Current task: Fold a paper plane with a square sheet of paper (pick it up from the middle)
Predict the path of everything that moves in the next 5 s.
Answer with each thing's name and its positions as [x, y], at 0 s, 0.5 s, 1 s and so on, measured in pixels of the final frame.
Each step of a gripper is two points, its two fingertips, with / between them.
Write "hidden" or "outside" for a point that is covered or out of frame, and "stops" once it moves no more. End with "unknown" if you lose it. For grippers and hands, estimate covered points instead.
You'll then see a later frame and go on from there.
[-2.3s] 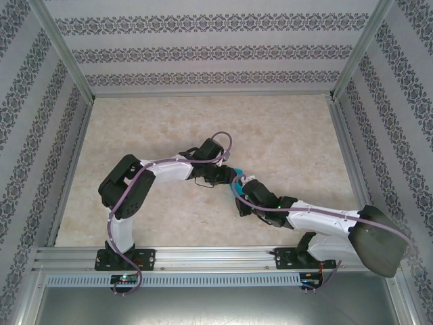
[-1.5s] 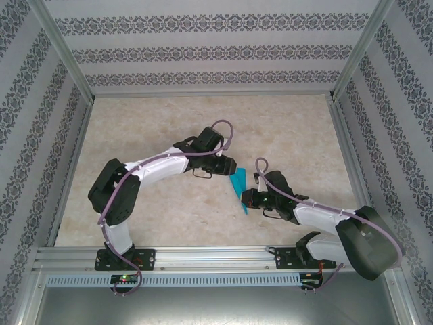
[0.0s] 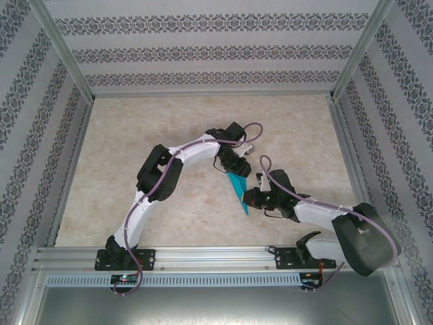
robot's left gripper: [241, 174]/[247, 177] [240, 174]/[246, 177] [240, 175]/[246, 177] [242, 174]/[248, 177] [243, 171]/[251, 174] [237, 159]/[245, 164] [232, 180]/[240, 184] [237, 179]/[244, 183] stops
robot's right gripper: [242, 198]/[242, 198] [246, 199]/[246, 199] [249, 198]/[249, 199] [250, 199]/[250, 199] [250, 197]/[250, 197] [248, 196]/[248, 196] [248, 196]/[248, 196] [248, 196]/[248, 196] [248, 196]/[248, 196] [248, 196]/[250, 197] [254, 194]/[258, 196]

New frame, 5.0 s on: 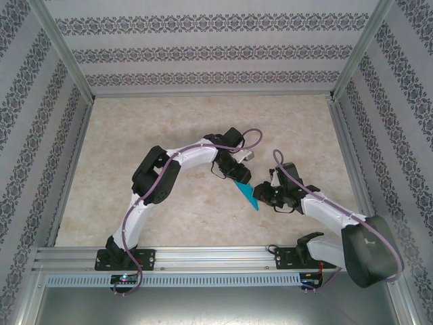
robot's right gripper: [254, 194]/[258, 196] [252, 199]/[255, 200] [249, 198]/[255, 199] [243, 198]/[245, 199] [242, 199]/[242, 200] [245, 196]/[248, 197] [238, 202]/[239, 203] [241, 200]/[242, 201] [243, 203]/[244, 203] [246, 206]/[246, 207] [249, 209]/[249, 209]

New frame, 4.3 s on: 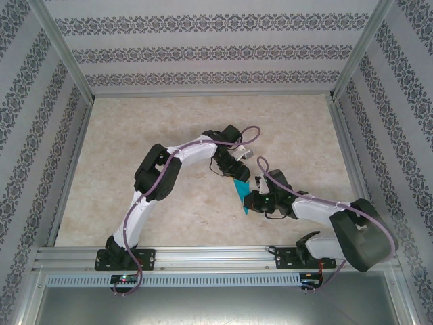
robot's left gripper: [239, 180]/[246, 182] [239, 179]/[247, 181] [239, 179]/[246, 180] [237, 177]/[244, 177] [235, 173]/[242, 173] [229, 163]/[237, 163] [229, 157]/[237, 158] [244, 170]/[252, 170] [243, 177]/[251, 177] stops

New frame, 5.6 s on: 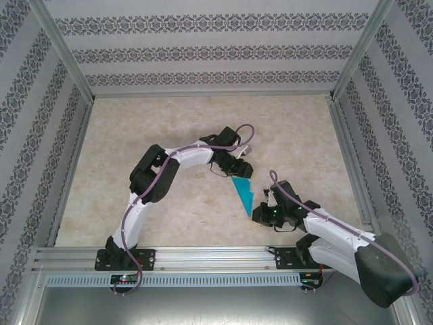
teal folded paper plane: [242, 187] [241, 186] [240, 186] [241, 186] [239, 187] [236, 188] [233, 189] [232, 189] [226, 188] stops
robot's left gripper: [243, 177]/[250, 178] [241, 176]/[249, 177] [238, 164]/[248, 167] [234, 185]/[245, 189] [239, 186]/[245, 188] [232, 190]/[239, 192] [228, 189]/[238, 192] [226, 190]/[230, 191] [217, 195]/[220, 196] stops
robot's right gripper: [252, 218]/[253, 219] [253, 208]/[255, 209] [258, 195]/[263, 199] [261, 187]/[265, 191] [260, 188]/[264, 192] [259, 189]/[264, 193] [255, 191]/[260, 195] [250, 193]/[255, 197] [240, 195]/[247, 199] [228, 194]/[235, 198] [221, 194]/[229, 199]

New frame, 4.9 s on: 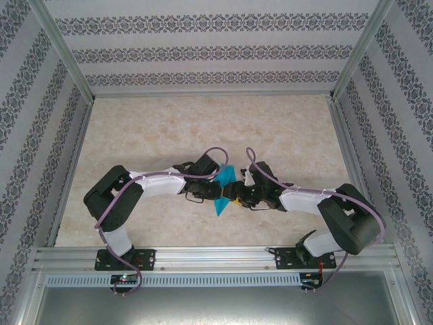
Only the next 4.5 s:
robot's left gripper: [216, 195]/[218, 195] [215, 196]/[217, 196] [213, 196]/[216, 195] [213, 193]/[216, 192] [213, 193]/[217, 193] [196, 180]/[206, 179] [179, 185]/[193, 183] [156, 170]/[179, 172] [127, 165]/[151, 165] [129, 157]/[152, 158]
robot's right gripper: [222, 195]/[230, 199] [218, 194]/[225, 198] [216, 194]/[222, 195] [221, 197]/[227, 199] [221, 198]/[226, 199] [225, 191]/[225, 191] [223, 202]/[229, 201] [229, 186]/[241, 183] [267, 161]/[290, 160] [284, 153]/[307, 155]

